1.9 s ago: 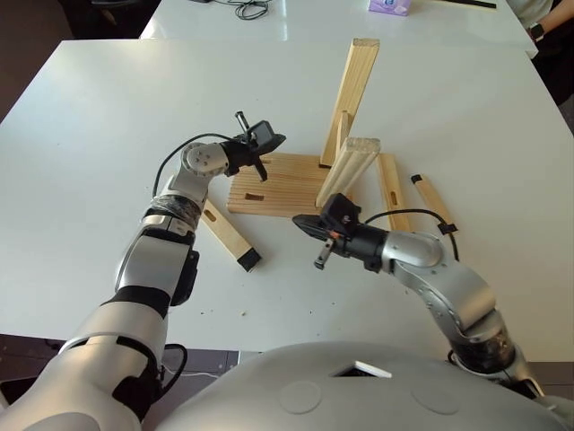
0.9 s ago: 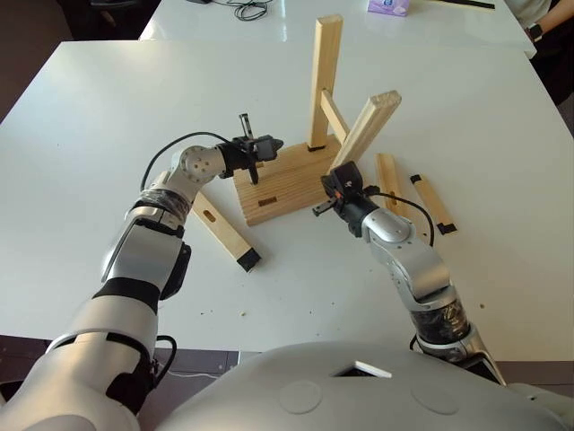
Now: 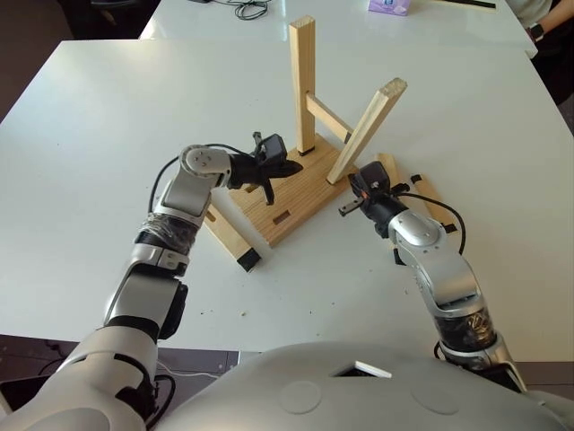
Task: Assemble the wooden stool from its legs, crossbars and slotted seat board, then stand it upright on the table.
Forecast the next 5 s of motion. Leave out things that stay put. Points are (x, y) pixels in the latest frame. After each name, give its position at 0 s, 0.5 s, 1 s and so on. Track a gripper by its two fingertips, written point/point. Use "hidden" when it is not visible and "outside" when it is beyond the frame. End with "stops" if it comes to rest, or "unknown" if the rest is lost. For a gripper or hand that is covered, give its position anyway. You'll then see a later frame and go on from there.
wooden stool seat with two joined legs: (315, 148) (315, 148) (317, 150) (313, 162) (319, 163) stops
slotted wooden leg: (218, 224) (218, 224) (218, 224) (218, 224) (218, 224) (218, 224) (220, 222) (224, 221) (227, 221) (229, 220) (232, 219)
left gripper: (299, 164)/(303, 168) (240, 145)/(242, 153) (255, 163)/(254, 184) (276, 207)/(273, 227) (280, 191)/(279, 213) (214, 193)/(218, 216) (180, 186)/(187, 205) (188, 168)/(197, 186) (196, 156)/(207, 175) (199, 150)/(212, 168) (203, 144)/(218, 162)
right gripper: (348, 175)/(352, 173) (344, 188)/(349, 186) (340, 201)/(344, 198) (347, 206)/(351, 203) (353, 203)/(357, 200) (411, 191)/(415, 188) (424, 185)/(428, 182) (420, 186)/(425, 184) (420, 193)/(429, 189) (422, 203)/(439, 196) (424, 212)/(448, 203)

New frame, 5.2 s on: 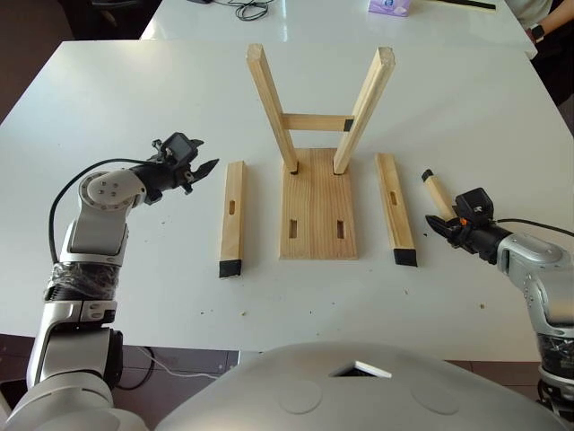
short wooden crossbar with black ends: (443, 199) (443, 199) (443, 199) (443, 199) (443, 199) (442, 200) (445, 183) (443, 146) (412, 79) (381, 13) (357, 4)
left gripper: (205, 142)/(220, 159) (206, 140)/(222, 157) (207, 140)/(223, 157) (208, 141)/(224, 158) (208, 141)/(224, 158) (209, 142)/(225, 159) (198, 125)/(216, 142) (195, 94)/(216, 109) (256, 51)/(279, 59) (318, 9)/(342, 10) (330, 0)/(356, 0)
right gripper: (425, 215)/(452, 206) (426, 209)/(450, 199) (412, 219)/(432, 209) (430, 198)/(451, 188) (434, 210)/(453, 201) (438, 219)/(454, 212) (445, 205)/(458, 200) (444, 169)/(458, 163) (410, 100)/(428, 91) (376, 31)/(399, 18) (355, 24)/(378, 9)

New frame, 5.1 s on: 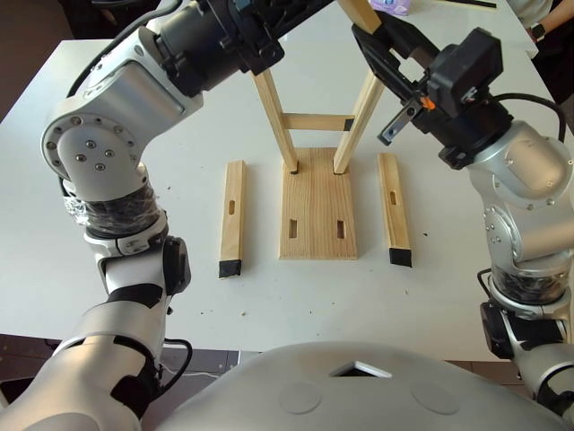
short wooden crossbar with black ends: (352, 4) (342, 15) (333, 23) (330, 27) (314, 43) (244, 90) (206, 164) (203, 195) (207, 197) stops
left gripper: (330, 0)/(357, 0) (334, 0)/(358, 0) (334, 0)/(356, 0) (335, 0)/(354, 0) (330, 12)/(345, 15) (276, 69)/(283, 91) (232, 152)/(236, 171) (223, 184)/(227, 201) (227, 187)/(230, 204) stops
right gripper: (352, 26)/(375, 11) (349, 39)/(367, 24) (347, 49)/(360, 34) (347, 55)/(359, 38) (357, 72)/(372, 50) (404, 106)/(439, 69) (441, 123)/(480, 92) (434, 132)/(469, 103) (429, 138)/(462, 110) (426, 141)/(458, 113) (422, 144)/(455, 115)

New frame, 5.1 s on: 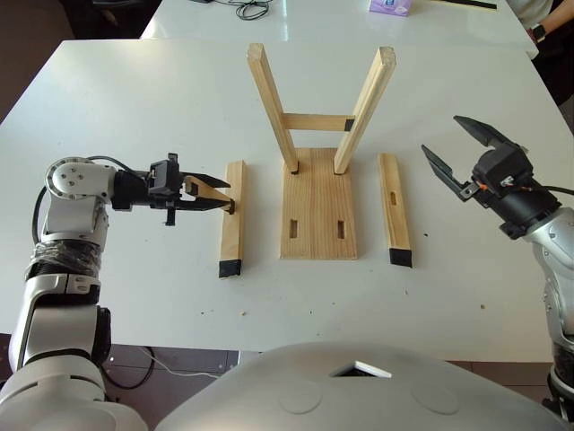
slotted wooden leg: (233, 219) (236, 224) (239, 229) (242, 230) (245, 230) stops
short wooden crossbar with black ends: (209, 195) (214, 198) (219, 201) (227, 201) stops
left gripper: (231, 186)/(231, 203) (236, 189)/(236, 206) (240, 193)/(241, 208) (246, 197)/(247, 215) (247, 195)/(253, 225) (247, 178)/(256, 215) (244, 116)/(252, 146) (250, 98)/(257, 123) (262, 126)/(270, 152) (271, 165)/(281, 191) (277, 222)/(289, 247)
right gripper: (422, 145)/(454, 116) (418, 147)/(449, 118) (415, 150)/(444, 121) (410, 153)/(439, 124) (405, 156)/(432, 127) (404, 155)/(430, 126) (404, 152)/(430, 123) (401, 153)/(427, 123) (396, 157)/(422, 126) (398, 157)/(424, 126) (408, 151)/(437, 121)

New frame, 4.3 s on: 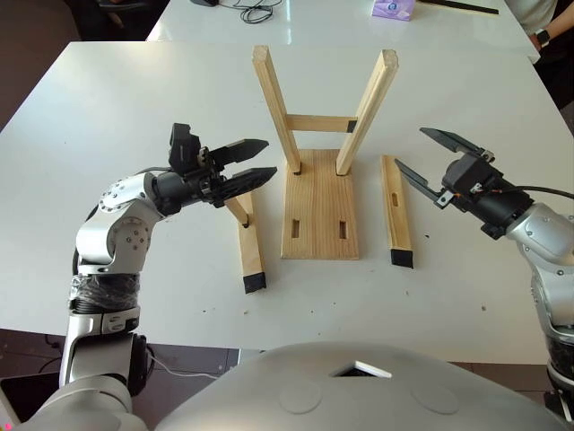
slotted wooden leg: (249, 232) (248, 231) (245, 228) (239, 221) (233, 215) (227, 208) (227, 208) (223, 205) (191, 123) (201, 17) (312, 32)
short wooden crossbar with black ends: (231, 202) (231, 201) (231, 198) (231, 189) (222, 183) (213, 176) (213, 176) (209, 172) (206, 163) hidden hidden
left gripper: (269, 143)/(277, 169) (275, 199)/(286, 225) (275, 246)/(288, 271) (254, 256)/(264, 278) (226, 236)/(247, 251) (198, 216)/(230, 224) (206, 217)/(237, 221) (208, 213)/(231, 216) (175, 127)/(199, 131) (191, 6)/(222, 9) (299, 18)/(332, 26)
right gripper: (394, 159)/(419, 128) (404, 153)/(432, 123) (412, 149)/(442, 119) (411, 152)/(442, 123) (412, 157)/(443, 129) (413, 162)/(444, 135) (413, 157)/(443, 128) (411, 156)/(441, 127) (422, 142)/(455, 115) (444, 107)/(473, 80) (445, 84)/(464, 54)

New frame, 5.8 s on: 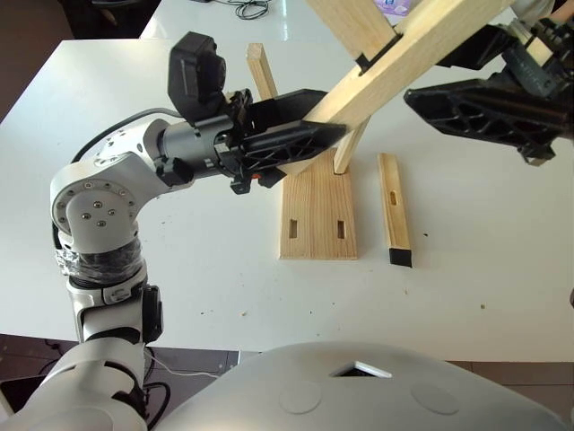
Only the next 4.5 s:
slotted wooden leg: (395, 70) (413, 73) (426, 77) (420, 118) (405, 165) (394, 189) (391, 192) (381, 200) (375, 199) (369, 198)
short wooden crossbar with black ends: (345, 11) (323, 32) (312, 57) (324, 113) (329, 166) (322, 191) (322, 195) (313, 208) (309, 205) (305, 202)
left gripper: (329, 92)/(349, 128) (334, 113)/(348, 152) (330, 136)/(340, 174) (313, 189)/(317, 238) (303, 221)/(304, 279) (301, 217)/(302, 274) (301, 223)/(298, 280) (298, 225)/(294, 282) (283, 224)/(279, 275) (268, 223)/(264, 268)
right gripper: (404, 94)/(429, 59) (394, 91)/(391, 55) (381, 109)/(381, 73) (379, 150)/(384, 118) (375, 190)/(379, 160) (368, 213)/(369, 183) (367, 215)/(367, 185) (358, 223)/(357, 194) (352, 221)/(351, 193) (346, 219)/(346, 192)

